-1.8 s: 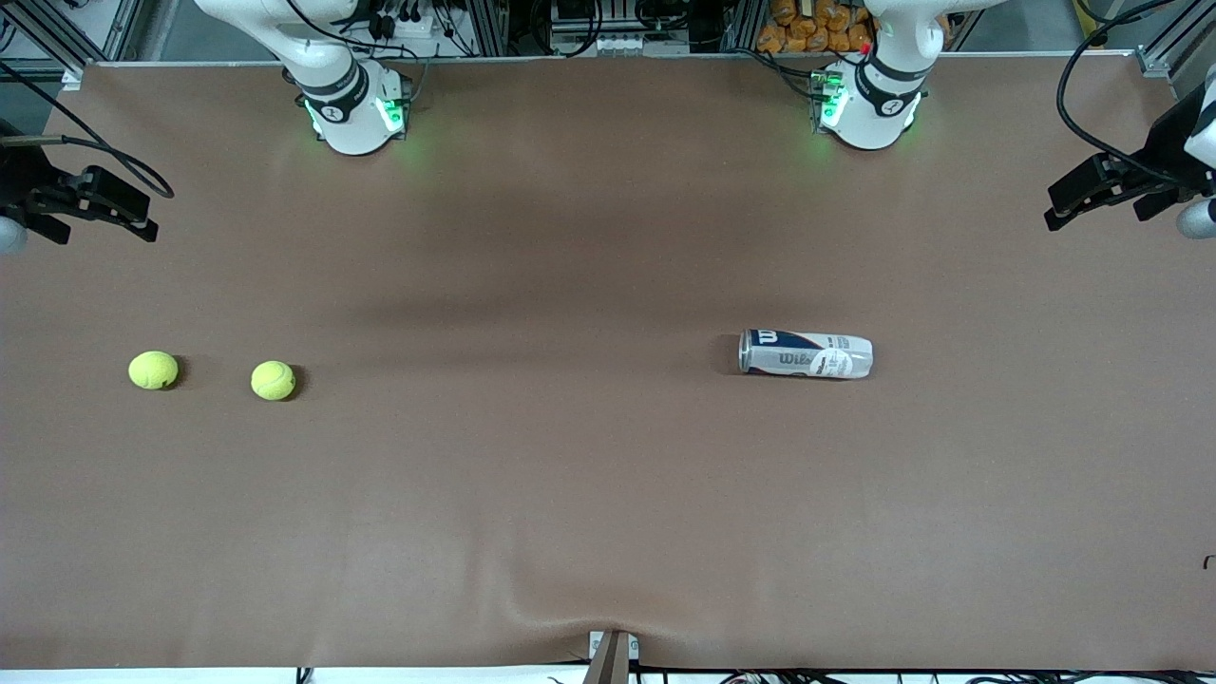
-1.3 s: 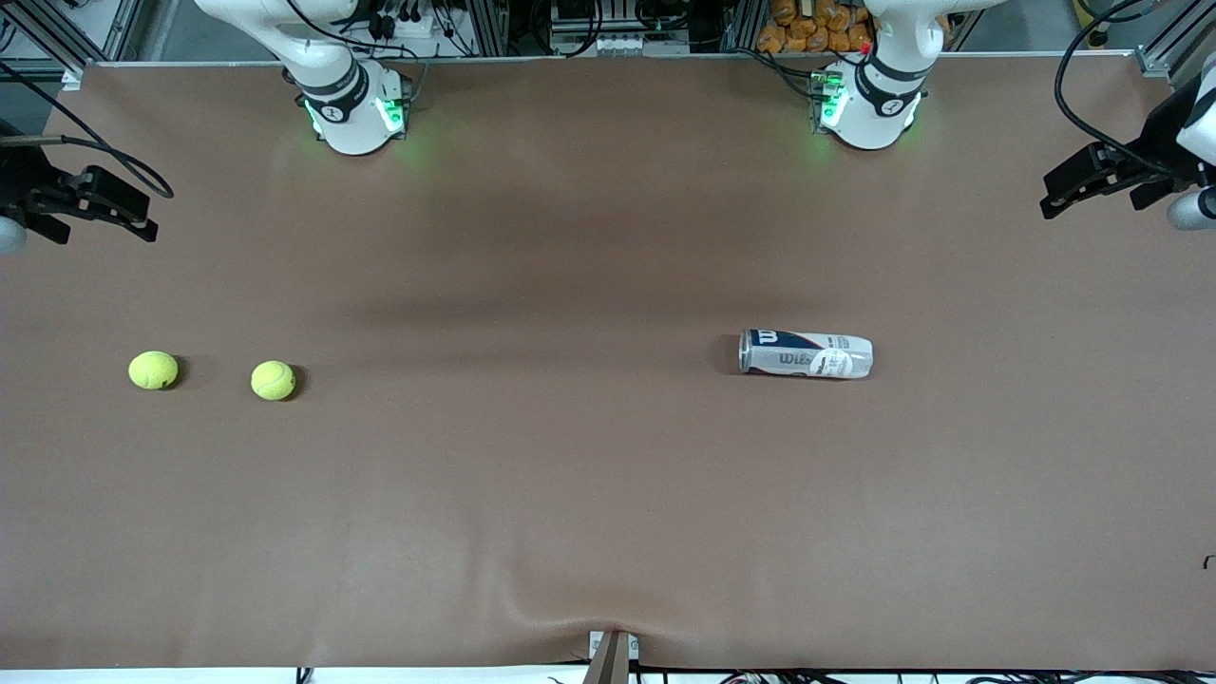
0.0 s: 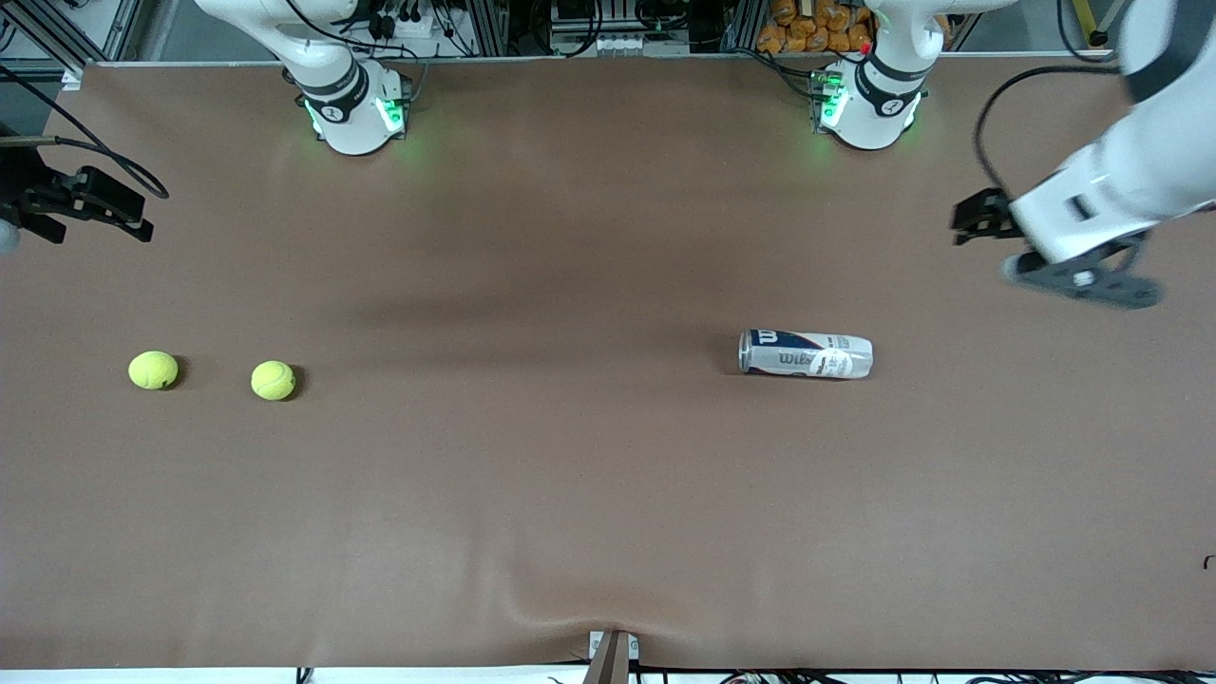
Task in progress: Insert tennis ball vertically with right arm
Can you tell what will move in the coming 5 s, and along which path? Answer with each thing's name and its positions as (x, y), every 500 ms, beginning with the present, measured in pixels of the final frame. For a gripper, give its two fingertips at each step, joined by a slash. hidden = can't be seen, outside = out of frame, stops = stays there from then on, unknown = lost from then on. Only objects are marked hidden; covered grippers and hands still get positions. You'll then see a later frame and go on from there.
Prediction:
white and blue tennis ball can: (806, 353) (806, 353) (806, 353) (806, 353) (806, 353) (806, 353) (806, 353) (805, 355) (805, 358) (804, 361) (715, 348)
robot's left gripper: (957, 240)/(1033, 257) (851, 301)/(907, 338) (823, 318)/(853, 367) (831, 322)/(844, 373) (829, 329)/(837, 378) (833, 330)/(838, 378) (831, 332)/(833, 380) (829, 331)/(831, 378) (834, 339)/(835, 377) (833, 345)/(835, 379) (749, 345)/(755, 380)

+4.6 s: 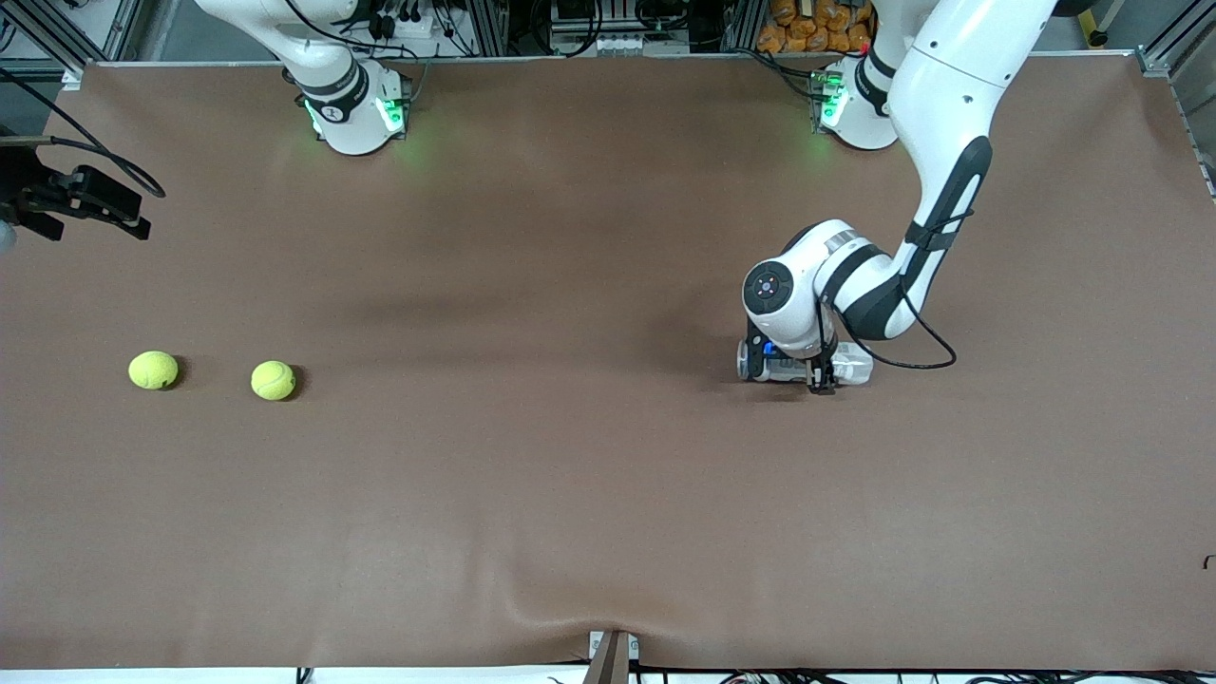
white and blue tennis ball can: (804, 361) (700, 346) (609, 336) (546, 328) (521, 331) (521, 336) (528, 338) (534, 341) stops
robot's left gripper: (831, 347)/(833, 381) (730, 342)/(737, 376) (632, 327)/(647, 362) (551, 315)/(573, 347) (519, 326)/(541, 358) (516, 340)/(536, 372) (521, 342)/(540, 374) (528, 344)/(547, 375) (527, 338)/(550, 377) stops
robot's right gripper: (64, 233)/(145, 232) (65, 233)/(145, 232) (65, 233)/(145, 232) (64, 232)/(145, 232) (64, 232)/(145, 232) (69, 236)/(149, 235) (99, 278)/(172, 278) (163, 326)/(223, 329) (206, 348)/(258, 353) (229, 367)/(277, 372) (236, 373)/(283, 378)

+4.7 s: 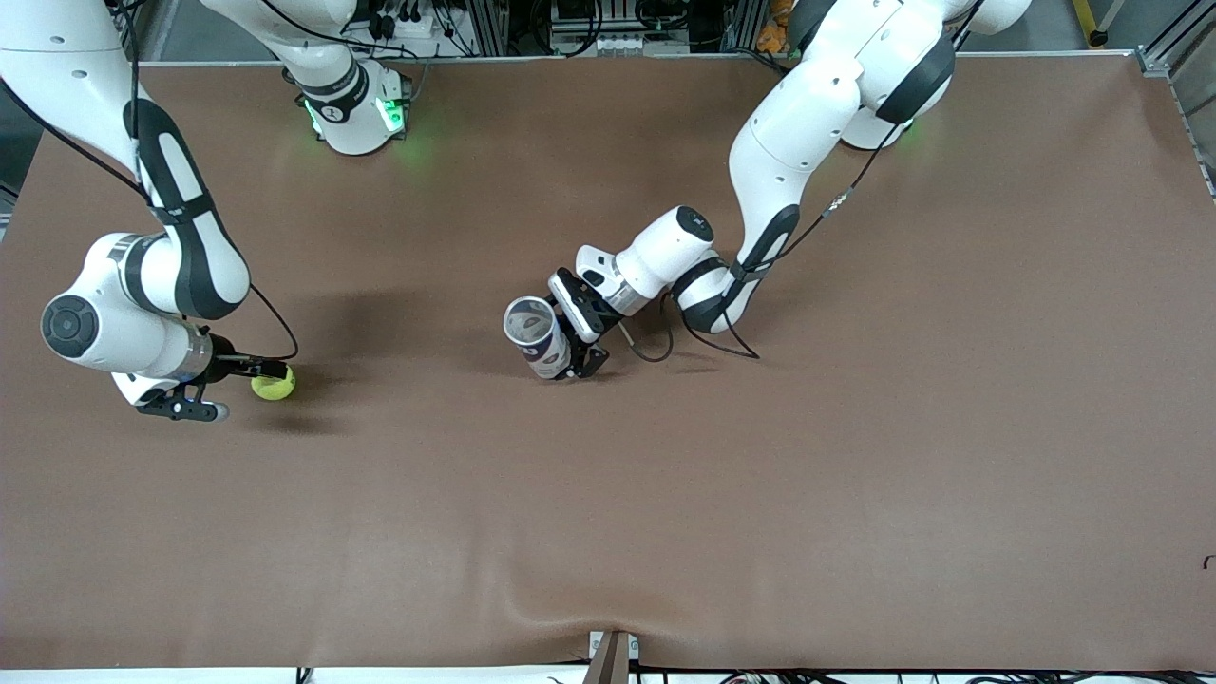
yellow tennis ball: (274, 380) (271, 380) (276, 382) (316, 359) (397, 325) (481, 306) (545, 303) (539, 314) (542, 334) (545, 343) (545, 344)
robot's right gripper: (232, 368)/(280, 373) (240, 375)/(285, 380) (254, 378)/(286, 381) (292, 360)/(328, 368) (368, 316)/(406, 334) (478, 283)/(514, 307) (532, 289)/(565, 313) (523, 298)/(555, 323) (517, 302)/(556, 333) (482, 297)/(529, 335) (267, 361)/(324, 385)

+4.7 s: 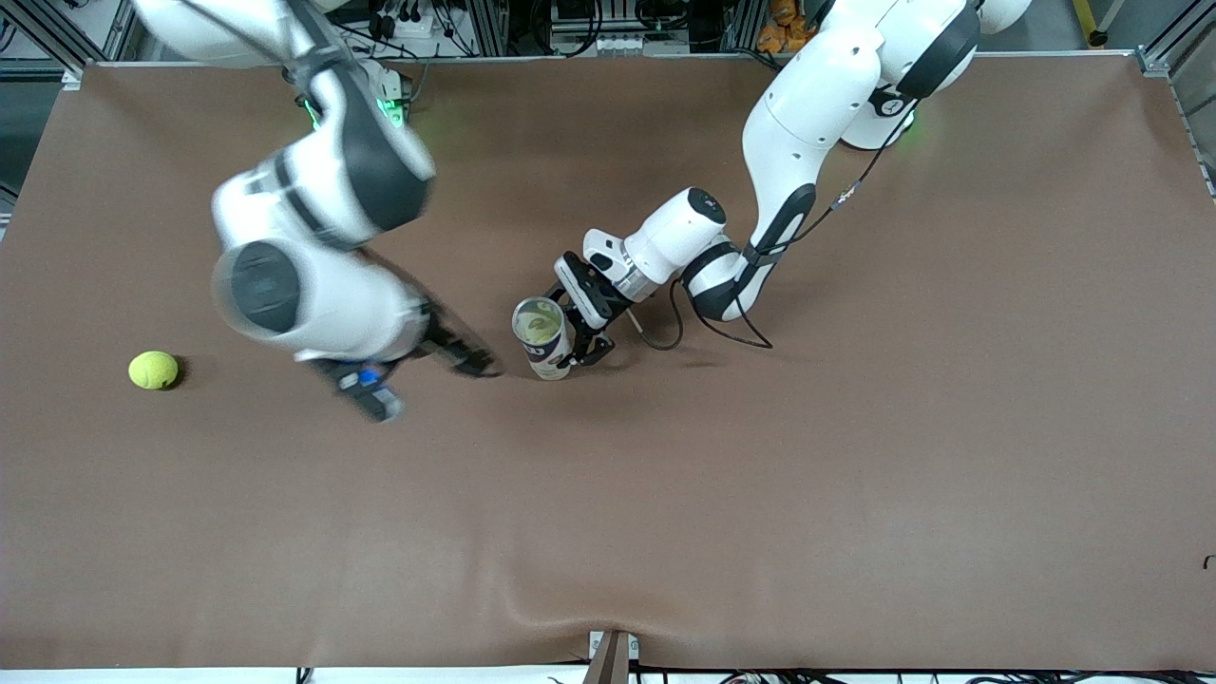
yellow tennis ball: (154, 371) (154, 371) (154, 371) (154, 371) (154, 371) (154, 371) (153, 371) (150, 371) (142, 364) (213, 359) (366, 329)
robot's right gripper: (433, 319)/(481, 357) (223, 367)/(285, 382) (105, 377)/(164, 374) (101, 376)/(156, 366) (99, 380)/(154, 367) (119, 382)/(171, 367) (109, 379)/(161, 360) (127, 376)/(164, 362) (114, 371)/(150, 357) (184, 361)/(224, 355) (335, 326)/(373, 341)

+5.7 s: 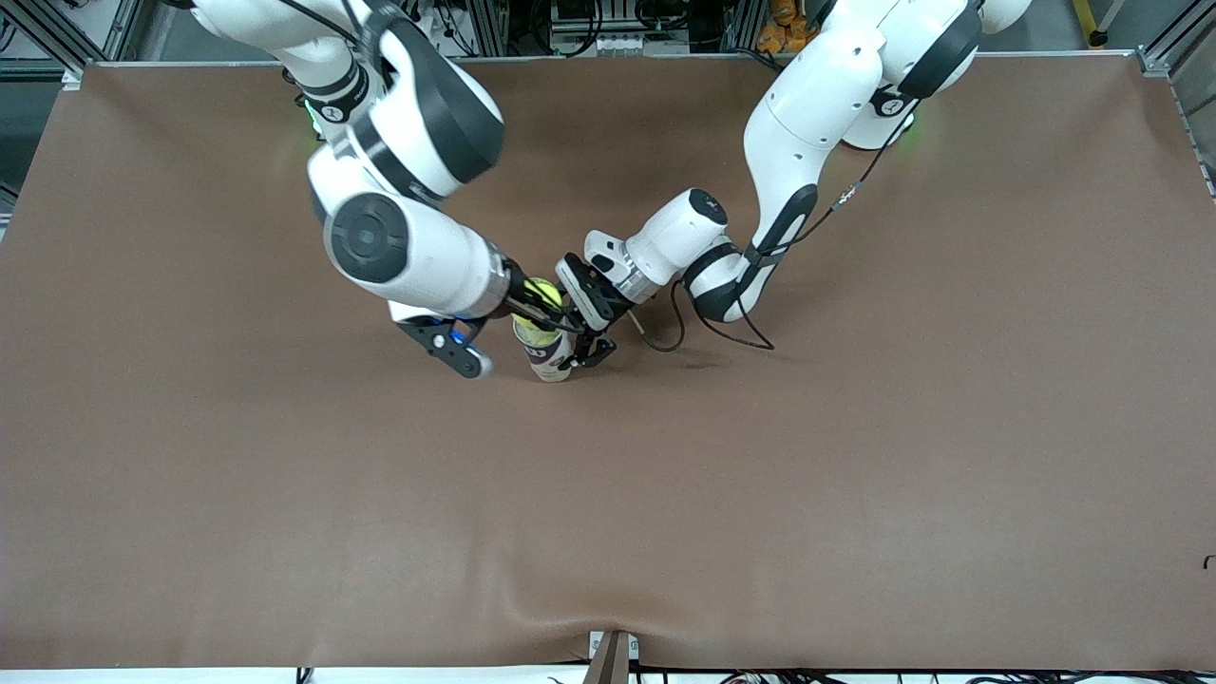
yellow tennis ball: (538, 304) (540, 320) (543, 327) (550, 341) stops
robot's right gripper: (517, 290)/(551, 313) (523, 305)/(555, 329) (524, 310)/(556, 335) (495, 299)/(540, 336) (383, 316)/(434, 351) (226, 329)/(289, 342) (140, 273)/(215, 276) (143, 245)/(219, 243) (98, 234)/(182, 234) stops

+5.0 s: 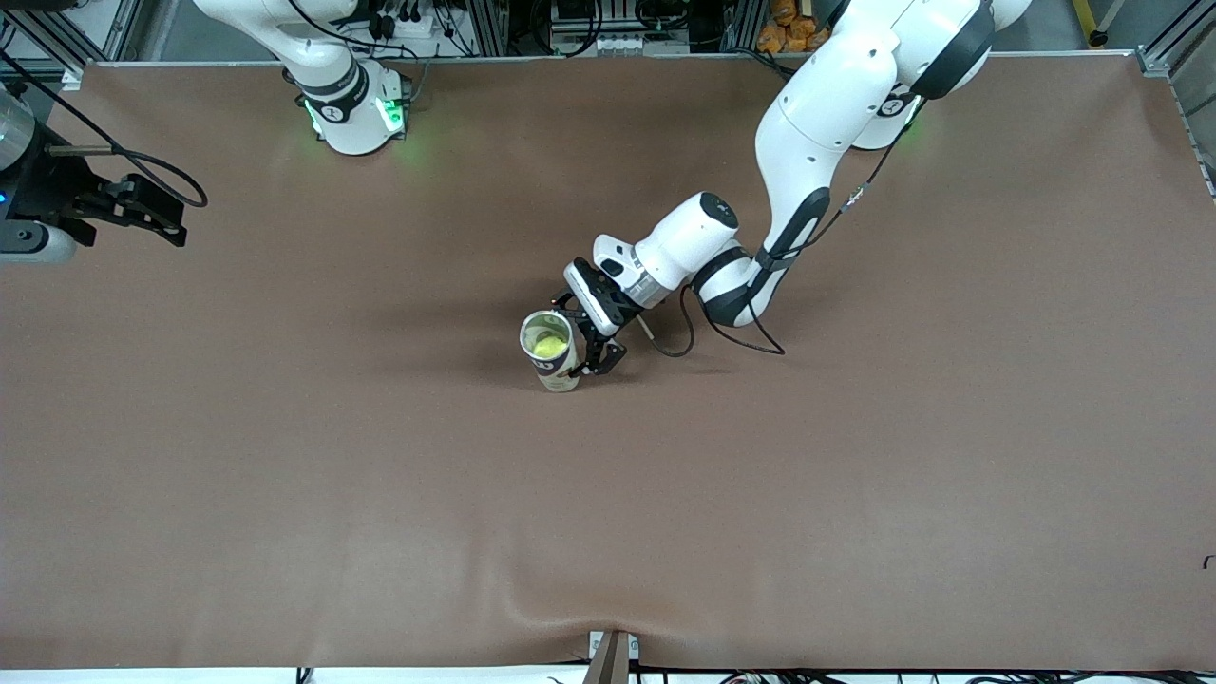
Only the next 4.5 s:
robot's left gripper: (543, 332)/(569, 375) (556, 319)/(581, 360) (580, 318)/(607, 359) (637, 348)/(668, 387) (680, 368)/(715, 405) (736, 380)/(778, 413) (802, 394)/(851, 424) (882, 389)/(942, 416) (974, 385)/(1047, 404) (1040, 389)/(1120, 401)
robot's right gripper: (96, 238)/(180, 239) (68, 247)/(151, 250) stops

